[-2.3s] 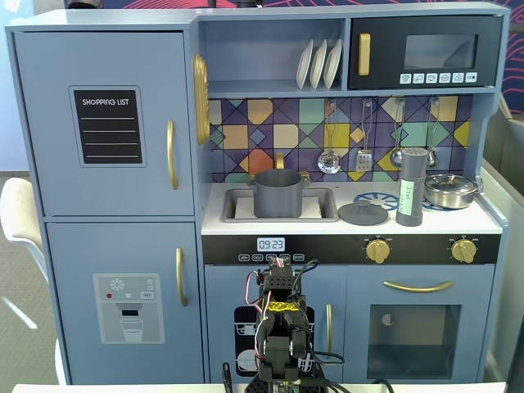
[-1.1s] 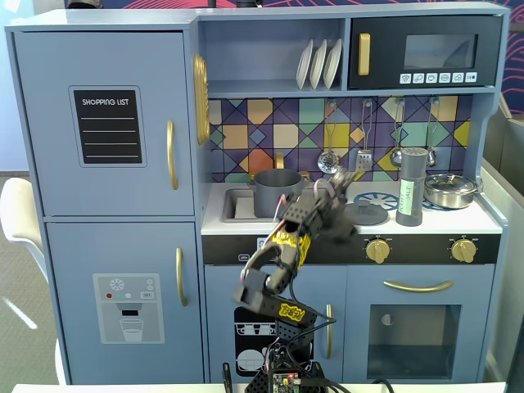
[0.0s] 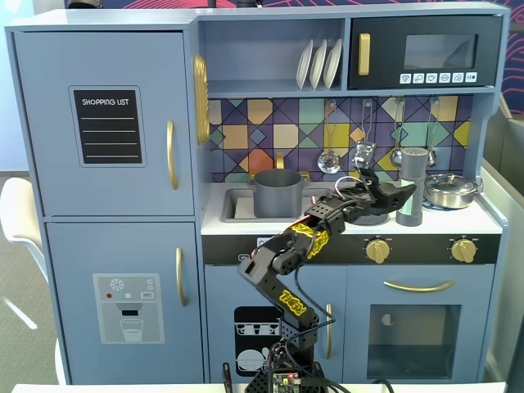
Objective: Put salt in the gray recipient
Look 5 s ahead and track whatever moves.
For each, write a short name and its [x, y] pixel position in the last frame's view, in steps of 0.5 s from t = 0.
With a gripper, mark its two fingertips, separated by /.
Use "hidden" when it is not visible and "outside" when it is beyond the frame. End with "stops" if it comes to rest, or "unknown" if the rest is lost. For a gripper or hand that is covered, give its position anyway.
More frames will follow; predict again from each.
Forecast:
gray salt shaker with green label: [412, 187] [412, 187] [412, 187] [411, 185] [406, 172] [355, 145] [295, 140] [271, 130] [264, 127] [262, 132] [266, 144]
black robot gripper: [396, 185]/[417, 186] [401, 191]/[425, 194] [404, 184]/[431, 186] [404, 178]/[430, 180] [400, 166]/[425, 168] [350, 138]/[367, 152] [296, 128]/[292, 151] [279, 119]/[260, 140] [273, 116]/[252, 136] [272, 121]/[250, 140] [276, 131]/[254, 151]

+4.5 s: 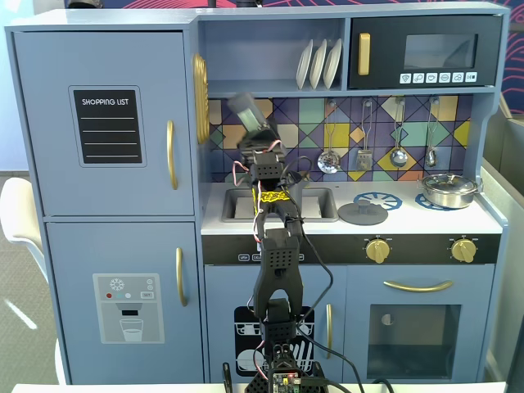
gray salt shaker with green label: [262, 132] [266, 144] [266, 145] [262, 140] [260, 136] [261, 131] [298, 131] [359, 136] [396, 153] [414, 176] [418, 182]
black robot gripper: [272, 121]/[250, 140] [276, 131]/[254, 151] [277, 132]/[253, 152] [274, 128]/[250, 148] [271, 125]/[248, 145] [271, 119]/[248, 139] [302, 120]/[295, 135] [353, 127]/[371, 132] [387, 146]/[415, 148] [407, 169]/[433, 172] [410, 176]/[436, 179]

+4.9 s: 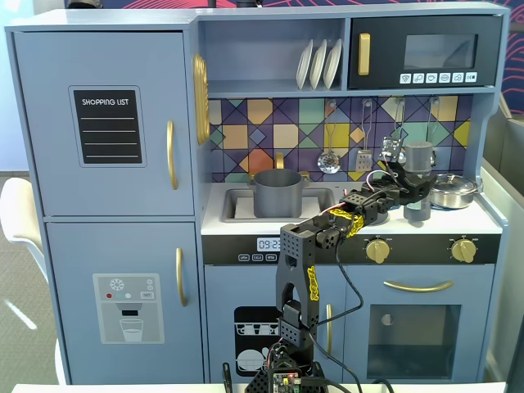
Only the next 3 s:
black robot gripper: [410, 175]/[436, 178] [410, 182]/[436, 184] [409, 188]/[436, 190] [404, 190]/[430, 192] [339, 217]/[351, 221] [287, 258]/[294, 259] [278, 273]/[283, 273]

